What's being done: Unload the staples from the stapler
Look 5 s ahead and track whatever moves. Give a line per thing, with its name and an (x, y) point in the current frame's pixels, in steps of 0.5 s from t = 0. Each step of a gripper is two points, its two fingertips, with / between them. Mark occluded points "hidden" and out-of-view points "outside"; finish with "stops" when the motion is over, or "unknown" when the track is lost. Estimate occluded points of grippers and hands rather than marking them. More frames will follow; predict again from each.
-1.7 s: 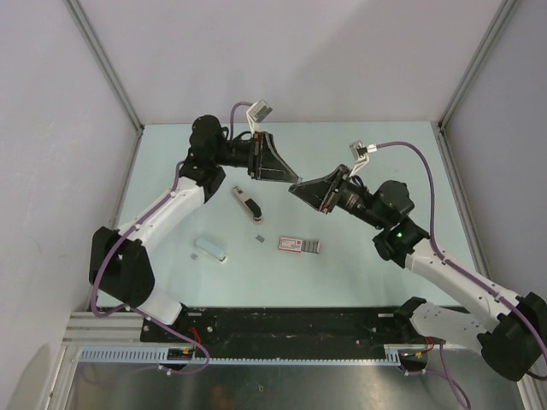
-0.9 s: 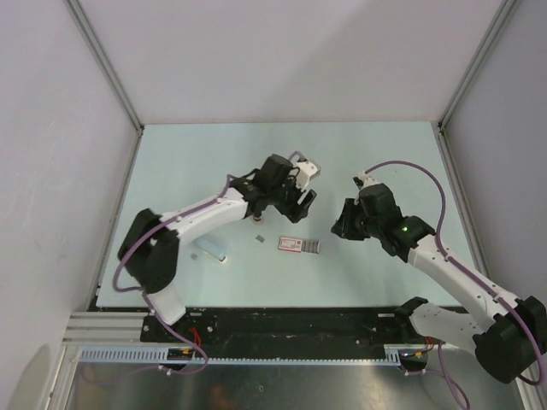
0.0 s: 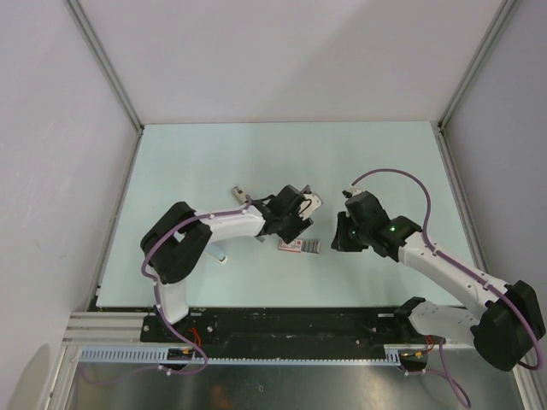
robot's left gripper: (283, 221)/(293, 235) (279, 229)/(290, 243) (272, 202)/(286, 215) (296, 216)/(307, 231) (302, 227)/(312, 242) (298, 224)/(308, 239) (285, 222)/(295, 237) (282, 226)/(292, 241) (268, 203)/(282, 217) (254, 197)/(269, 208) (253, 199)/(268, 210)
robot's right gripper: (334, 245)/(337, 245) (328, 249)/(331, 249) (324, 250)/(327, 249) (332, 236)/(335, 236) (334, 239)/(337, 238) (333, 240)/(335, 240) (330, 242)/(333, 241) (327, 251)/(330, 250) (316, 264)/(319, 263) (303, 254)/(306, 253) (302, 253)/(305, 252)

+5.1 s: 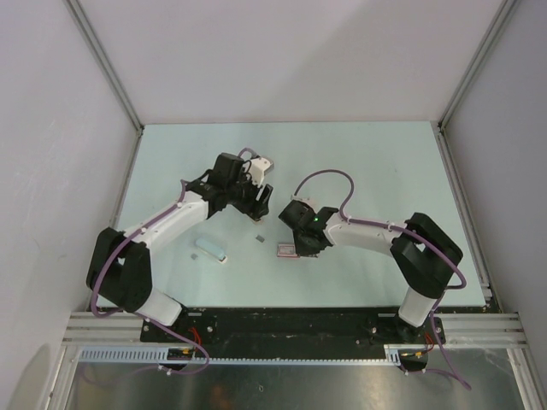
robot's right gripper: (302, 253)/(305, 253) (302, 254)/(305, 254) (300, 254)/(307, 253) (300, 244)/(302, 244) (304, 247)/(309, 246) (300, 245)/(305, 244) (301, 247)/(306, 246) (301, 248)/(306, 248) (303, 248)/(304, 248) (305, 239)/(306, 239) (344, 222)/(345, 222)

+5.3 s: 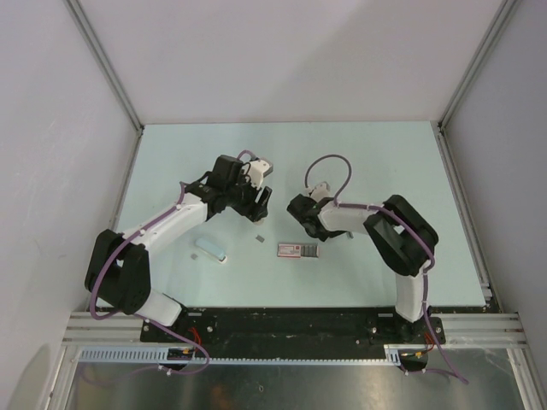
robot's right gripper: (349, 226)/(349, 225) (340, 226)/(343, 225) (336, 228)/(340, 226) (323, 224)/(328, 223) (351, 227)/(356, 228) (344, 228)/(348, 229) (345, 230)/(347, 231) (342, 231)/(344, 232) (340, 232)/(342, 232) (332, 237)/(336, 237) (334, 225)/(342, 224)

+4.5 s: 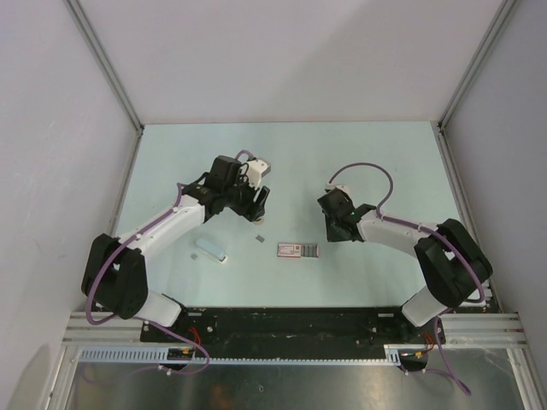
robot's left gripper: (248, 201)/(263, 212) (248, 202)/(263, 213) (248, 203)/(263, 214) (248, 203)/(263, 214) (248, 203)/(263, 214) (258, 206)/(271, 217) (259, 205)/(272, 217) (257, 209)/(270, 221) stops
robot's right gripper: (332, 236)/(336, 236) (335, 224)/(343, 224) (338, 230)/(346, 229) (338, 231)/(346, 231) (338, 231)/(341, 230) (318, 239)/(321, 239) (303, 252)/(306, 252) stops

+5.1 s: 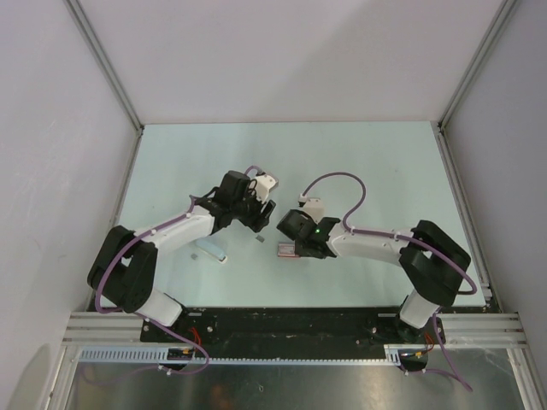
robot's left gripper: (255, 210)/(268, 222) (254, 210)/(268, 222) (254, 210)/(267, 222) (254, 209)/(267, 222) (253, 209)/(267, 221) (253, 210)/(267, 222) (253, 210)/(267, 222) (279, 216)/(291, 230) (285, 223)/(296, 237) stops
robot's right gripper: (302, 248)/(307, 249) (304, 251)/(304, 251) (305, 256)/(305, 256) (305, 256)/(305, 256) (305, 254)/(305, 254) (305, 252)/(305, 252) (304, 248)/(304, 248) (310, 254)/(310, 254) (311, 258)/(311, 258) (309, 255)/(309, 255) (307, 253)/(307, 253)

